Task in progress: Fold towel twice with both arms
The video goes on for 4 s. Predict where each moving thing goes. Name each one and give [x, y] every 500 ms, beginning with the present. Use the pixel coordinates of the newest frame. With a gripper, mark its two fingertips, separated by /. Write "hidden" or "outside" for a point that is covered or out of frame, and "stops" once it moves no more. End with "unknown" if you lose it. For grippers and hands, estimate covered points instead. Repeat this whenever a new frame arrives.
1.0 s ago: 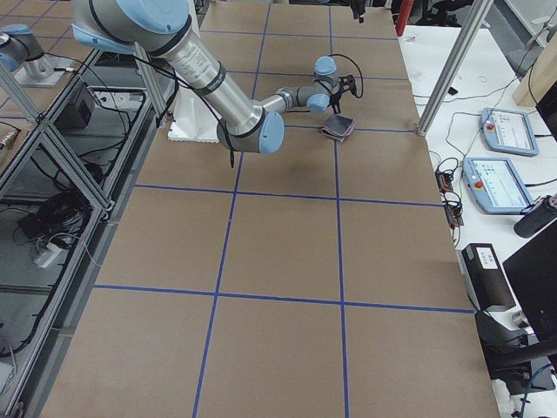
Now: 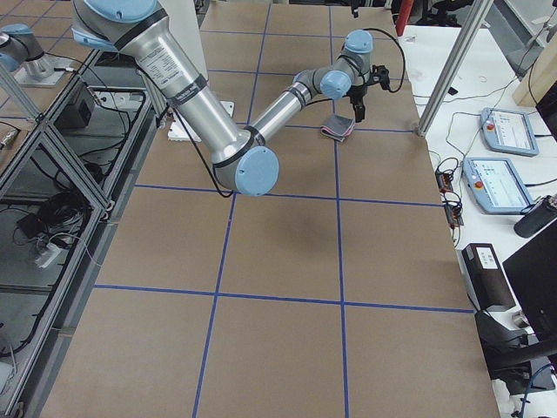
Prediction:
robot's left gripper: [353, 10]/[355, 14] outside/[341, 1] outside outside outside stops
robot's right gripper: [353, 102]/[358, 119] [352, 157]/[363, 176] [335, 206]/[343, 228] [317, 238]/[323, 265] [296, 257]/[298, 288] [287, 264]/[289, 296] stops

